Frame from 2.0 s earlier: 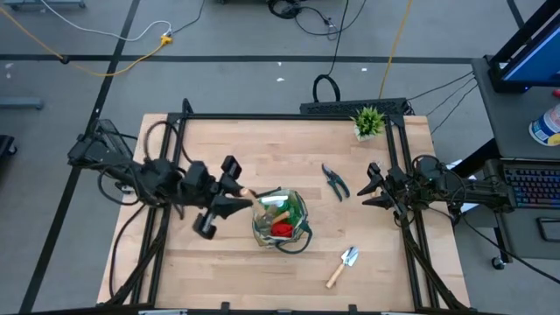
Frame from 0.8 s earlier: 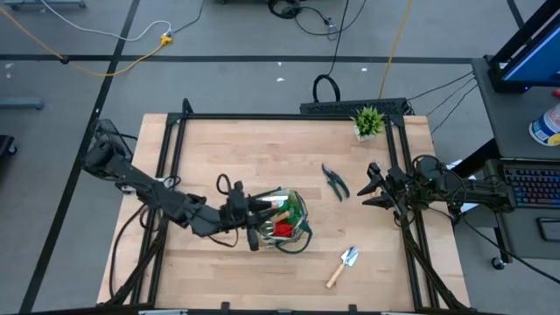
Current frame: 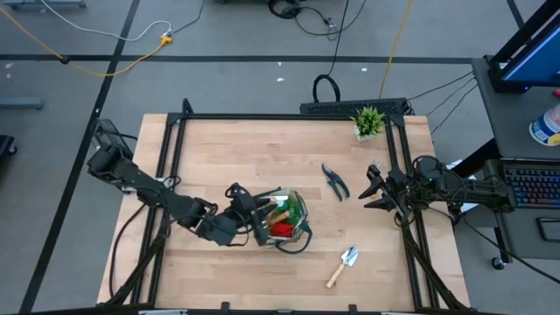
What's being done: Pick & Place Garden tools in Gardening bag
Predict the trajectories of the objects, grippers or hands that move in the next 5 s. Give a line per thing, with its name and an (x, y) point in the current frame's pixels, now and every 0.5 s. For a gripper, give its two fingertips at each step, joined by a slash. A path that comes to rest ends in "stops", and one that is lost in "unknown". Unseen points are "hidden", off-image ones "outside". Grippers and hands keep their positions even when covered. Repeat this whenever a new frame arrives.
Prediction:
robot's left gripper: (275, 199)/(277, 203) (272, 199)/(275, 202) (273, 206)/(276, 212) (271, 205)/(276, 217) (268, 194)/(273, 206) (255, 175)/(260, 186) (247, 165)/(253, 177) (248, 167)/(254, 179) (250, 175)/(254, 187) (241, 175)/(242, 188) (229, 178)/(228, 189)
robot's right gripper: (364, 205)/(359, 198) (364, 205)/(359, 198) (364, 205)/(359, 198) (364, 205)/(359, 198) (364, 205)/(359, 198) (364, 205)/(359, 198) (361, 206)/(357, 199) (359, 197)/(355, 190) (362, 195)/(358, 188) (360, 190)/(357, 183) (356, 181)/(353, 174)

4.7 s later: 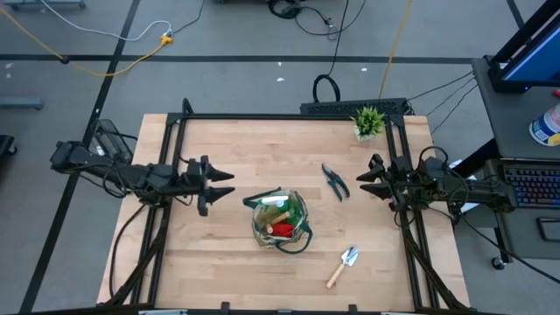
robot's left gripper: (235, 176)/(235, 188) (226, 179)/(226, 190) (225, 179)/(225, 190) (225, 178)/(224, 189) (226, 179)/(225, 190) (226, 178)/(224, 189) (222, 175)/(221, 186) stops
robot's right gripper: (360, 186)/(356, 179) (350, 179)/(348, 172) (337, 170)/(338, 164) (334, 165)/(335, 159) (334, 156)/(336, 150) (334, 156)/(336, 150) (333, 154)/(335, 149) (327, 164)/(330, 158) (328, 172)/(332, 165) (334, 179)/(340, 170) (339, 185)/(344, 175)

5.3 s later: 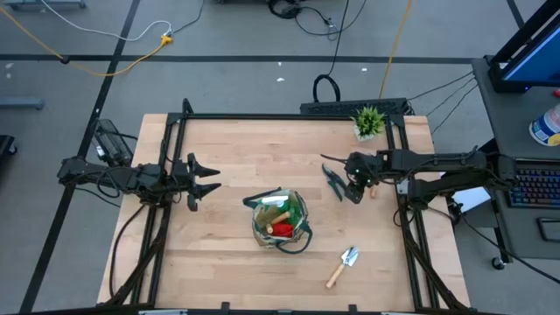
robot's right gripper: (348, 189)/(354, 180) (366, 197)/(373, 189) (373, 201)/(378, 191) (387, 201)/(390, 190) (377, 198)/(380, 187) (368, 176)/(369, 163) (371, 169)/(364, 158) (370, 171)/(363, 160) (369, 175)/(361, 165) (369, 179)/(360, 169) (379, 189)/(370, 179)

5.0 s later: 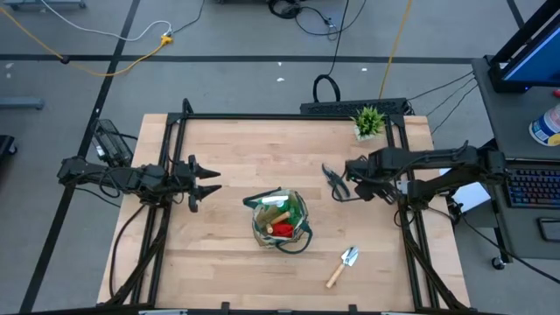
wooden-handled hand rake: hidden hidden hidden hidden hidden hidden hidden (305, 162) (302, 168) (307, 176) (319, 186)
robot's right gripper: (379, 189)/(370, 179) (383, 187)/(374, 178) (382, 189)/(373, 181) (381, 191)/(372, 184) (374, 186)/(371, 184) (360, 180)/(358, 178) (335, 167)/(333, 164) (308, 159)/(307, 155) (297, 168)/(296, 164) (308, 173)/(305, 170) (325, 182)/(321, 179)

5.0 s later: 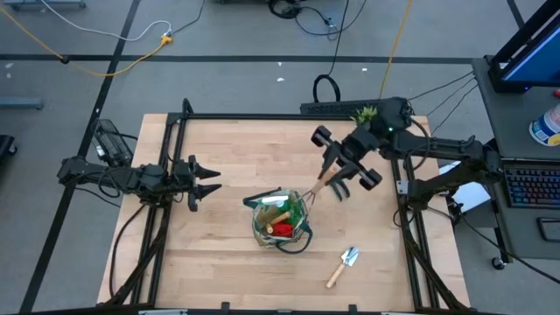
wooden-handled hand rake: (319, 186) (321, 194) (297, 187) (270, 187) (264, 196) (267, 197) (271, 200) (273, 205) (273, 208) stops
robot's right gripper: (325, 182)/(321, 179) (336, 201)/(332, 197) (294, 172)/(292, 168) (266, 180)/(265, 177) (257, 192)/(258, 189) (266, 189)/(267, 186) (269, 192)/(270, 189) (268, 202)/(270, 199) (267, 204)/(269, 200) (266, 206)/(269, 201) (262, 209)/(267, 198)

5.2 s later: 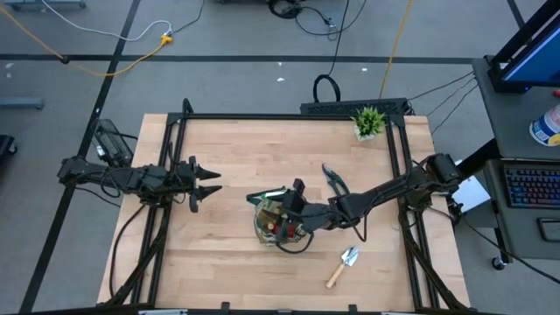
robot's right gripper: (262, 210)/(267, 198) (277, 200)/(282, 189) (311, 207)/(315, 196) (335, 251)/(336, 240) (344, 270)/(342, 258) (343, 275)/(338, 262) (342, 278)/(335, 264) (341, 278)/(333, 264) stops

